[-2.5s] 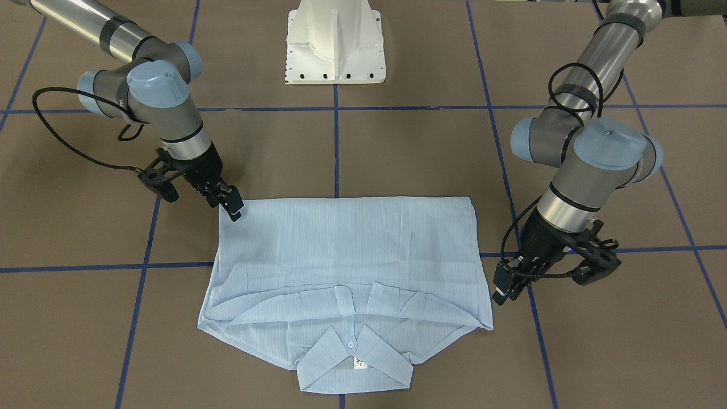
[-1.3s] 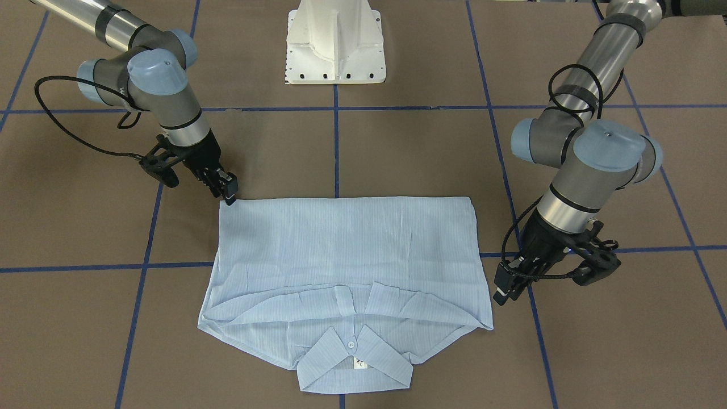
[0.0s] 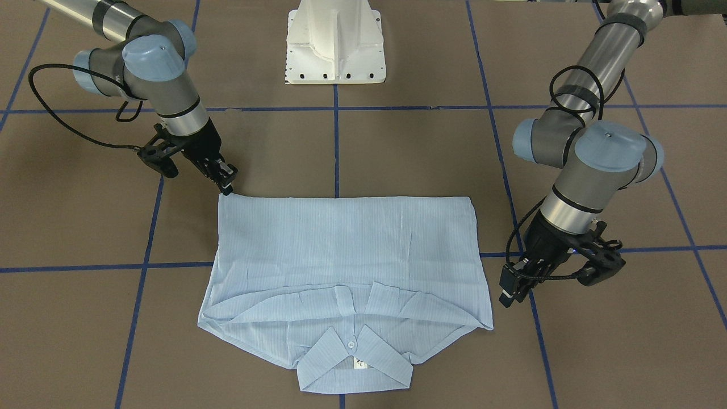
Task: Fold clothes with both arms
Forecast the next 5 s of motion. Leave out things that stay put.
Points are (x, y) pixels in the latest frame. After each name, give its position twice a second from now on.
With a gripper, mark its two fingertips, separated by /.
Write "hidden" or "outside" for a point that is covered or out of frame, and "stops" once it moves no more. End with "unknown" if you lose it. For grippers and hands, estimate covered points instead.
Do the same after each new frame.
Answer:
light blue striped shirt: (346, 282) (316, 224) (295, 178) (291, 162) (291, 162) (291, 162) (291, 162) (291, 162) (291, 162) (305, 179) (328, 205)
robot's left gripper: (515, 300)/(503, 305) (511, 293)/(499, 297) (504, 225)/(492, 227) (468, 173)/(457, 177) (431, 155)/(419, 162) (407, 161)/(393, 169) (411, 159)/(398, 168) (414, 156)/(400, 166) (412, 157)/(400, 165) (413, 165)/(413, 165) (438, 227)/(438, 227)
robot's right gripper: (228, 192)/(228, 192) (232, 115)/(232, 115) (238, 41)/(237, 41) (246, 41)/(229, 29) (247, 102)/(220, 82) (248, 146)/(217, 127) (243, 156)/(212, 136) stops

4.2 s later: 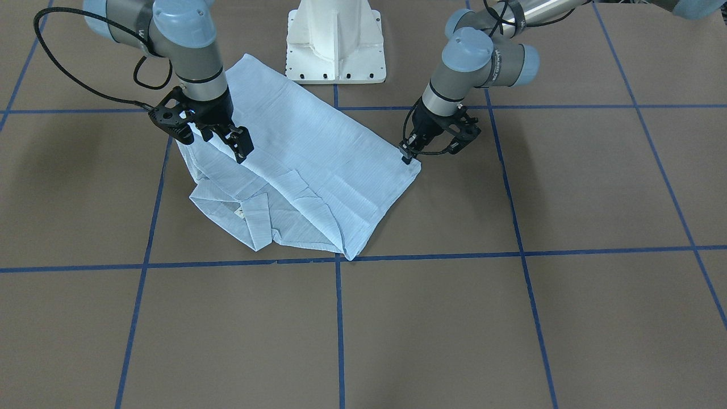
light blue striped shirt: (291, 162) (313, 188) (335, 213) (348, 228) stops
robot's left gripper: (410, 159)/(402, 164) (423, 176)/(423, 176) (441, 262)/(441, 262) (440, 323)/(439, 323) (474, 284)/(456, 287) (505, 261)/(486, 261) (514, 257)/(494, 257) (514, 257)/(494, 257) (513, 256)/(493, 256) stops
robot's right gripper: (241, 161)/(211, 141) (240, 162)/(210, 142) (243, 161)/(213, 141) (259, 160)/(227, 142) (311, 156)/(277, 147) (326, 130)/(289, 132) (327, 120)/(293, 126) (321, 130)/(287, 136) (303, 145)/(269, 151) (268, 149)/(231, 154) (280, 140)/(242, 139)

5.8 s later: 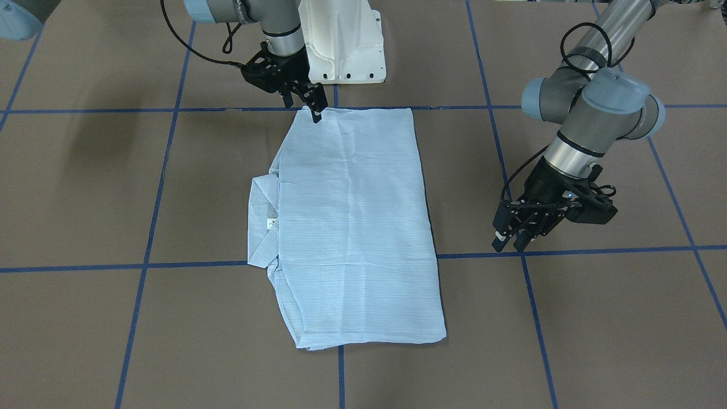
robot's left gripper: (516, 251)/(496, 250) (517, 251)/(497, 250) (516, 251)/(497, 250) (517, 251)/(497, 250) (517, 251)/(497, 251) (517, 251)/(497, 251) (510, 245)/(491, 246) (480, 185)/(465, 187) (441, 143)/(429, 147) (419, 126)/(408, 130) (415, 119)/(404, 124)
robot's right gripper: (317, 122)/(291, 108) (313, 123)/(292, 106) (311, 125)/(292, 108) (311, 124)/(293, 108) (309, 123)/(296, 111) (304, 117)/(304, 117) (304, 111)/(303, 111) (297, 107)/(297, 107) stops

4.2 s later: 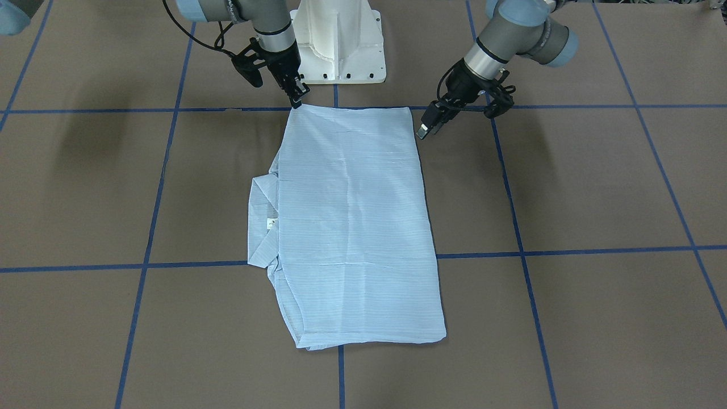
light blue striped shirt: (350, 229) (350, 229) (350, 229) (350, 229) (350, 229) (350, 229) (350, 229) (350, 235) (350, 254) (351, 264) (353, 269)
robot's left gripper: (430, 135)/(419, 139) (417, 123)/(406, 128) (413, 116)/(402, 121) (410, 112)/(401, 117) (406, 113)/(402, 114) (397, 97)/(397, 97) (405, 102)/(405, 102) (417, 133)/(417, 133) (435, 193)/(435, 193) (440, 238)/(440, 238) (441, 284)/(441, 284)
robot's right gripper: (297, 107)/(297, 107) (298, 107)/(297, 107) (298, 107)/(298, 107) (298, 107)/(298, 107) (299, 106)/(298, 106) (299, 102)/(299, 102) (295, 105)/(295, 105) (278, 137)/(278, 137) (283, 194)/(283, 193) (290, 251)/(290, 251) (295, 290)/(294, 290)

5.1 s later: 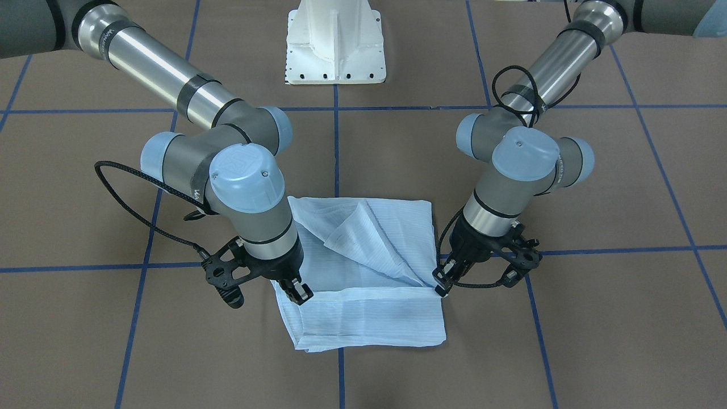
robot's left gripper: (440, 294)/(440, 294) (445, 314)/(444, 314) (455, 315)/(441, 325) (487, 308)/(473, 317) (538, 294)/(523, 300) (545, 292)/(530, 298) stops
robot's right gripper: (295, 296)/(294, 296) (292, 311)/(291, 311) (305, 327)/(288, 309) (323, 308)/(298, 285) (360, 230)/(332, 214) (377, 205)/(349, 193) (374, 208)/(352, 198) (373, 210)/(351, 202) (376, 210)/(353, 202) (379, 212)/(357, 204) (374, 211)/(365, 208)

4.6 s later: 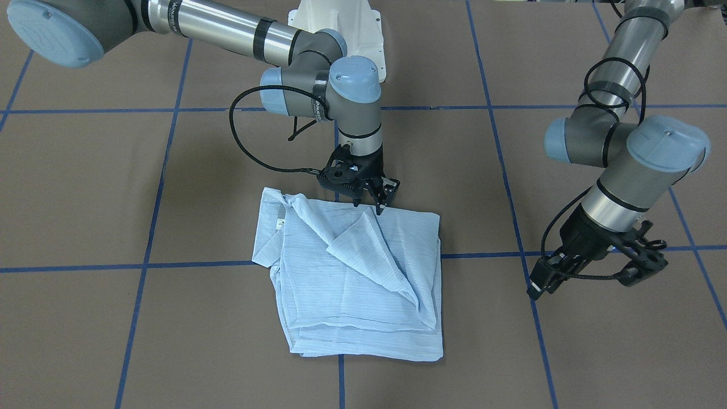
robot's left gripper: (546, 291)/(531, 297) (547, 291)/(532, 297) (548, 291)/(533, 297) (549, 290)/(534, 297) (549, 290)/(534, 296) (549, 289)/(534, 295) (549, 289)/(534, 295) (557, 282)/(541, 286) (632, 263)/(610, 259) (712, 216)/(667, 204) outside/(687, 161)
robot's right gripper: (379, 213)/(358, 205) (370, 210)/(369, 210) (366, 224)/(366, 224) (334, 262)/(334, 262) (312, 304)/(312, 304) (294, 317)/(294, 317) (295, 322)/(285, 320) (280, 330)/(238, 320) (181, 313)/(138, 302) (76, 266)/(28, 263) outside

